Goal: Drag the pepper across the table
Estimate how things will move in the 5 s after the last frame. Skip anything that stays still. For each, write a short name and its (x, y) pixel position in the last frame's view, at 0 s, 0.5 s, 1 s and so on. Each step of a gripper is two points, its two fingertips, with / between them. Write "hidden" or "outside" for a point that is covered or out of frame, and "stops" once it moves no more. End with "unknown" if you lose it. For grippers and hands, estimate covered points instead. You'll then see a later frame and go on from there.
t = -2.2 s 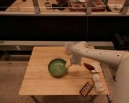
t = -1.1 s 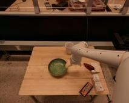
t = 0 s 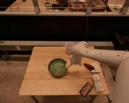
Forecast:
dark red pepper: (89, 67) (89, 67) (89, 67) (89, 67) (89, 67) (89, 67) (89, 66) (88, 64) (86, 63) (83, 63) (78, 66)
white pouch: (95, 68) (95, 68) (95, 68) (95, 68) (95, 68) (95, 68) (93, 69) (91, 69) (89, 69) stops
robot's right gripper: (78, 65)/(66, 67) (84, 59)/(73, 64) (88, 59)/(77, 64) (91, 58)/(80, 64) (92, 61)/(82, 66) (94, 63)/(84, 67) (90, 66)/(87, 68) (90, 64)/(86, 66) (88, 62)/(84, 65) (84, 63)/(80, 65) (80, 67)/(76, 68)

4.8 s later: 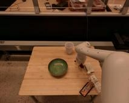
dark red pepper: (79, 64) (77, 70) (75, 72) (72, 73) (69, 74) (66, 75) (62, 76) (60, 76) (59, 76) (56, 79) (50, 82)
green bowl: (58, 68) (58, 68) (58, 68) (57, 67) (55, 67) (54, 66) (53, 65) stops
robot's right gripper: (81, 64)/(77, 66) (78, 70)/(74, 72) (76, 73)/(72, 75) (75, 72)/(71, 75) (70, 74)/(67, 77) (67, 75)/(64, 78) (64, 75)/(61, 78) (60, 76)/(58, 79) (60, 76)/(58, 79) (56, 79)/(54, 82) (52, 82)/(50, 86)

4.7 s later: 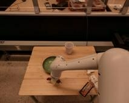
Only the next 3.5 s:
dark red pepper: (54, 81) (48, 83) (43, 85) (39, 85) (37, 85) (34, 84) (30, 84) (27, 84)
robot's right gripper: (55, 80)/(53, 84) (49, 83)/(48, 87) (44, 85)/(42, 89) (40, 85)/(38, 89) (37, 85)/(36, 89) (34, 85)/(33, 89) (31, 84)/(30, 89) (28, 84)/(26, 88)

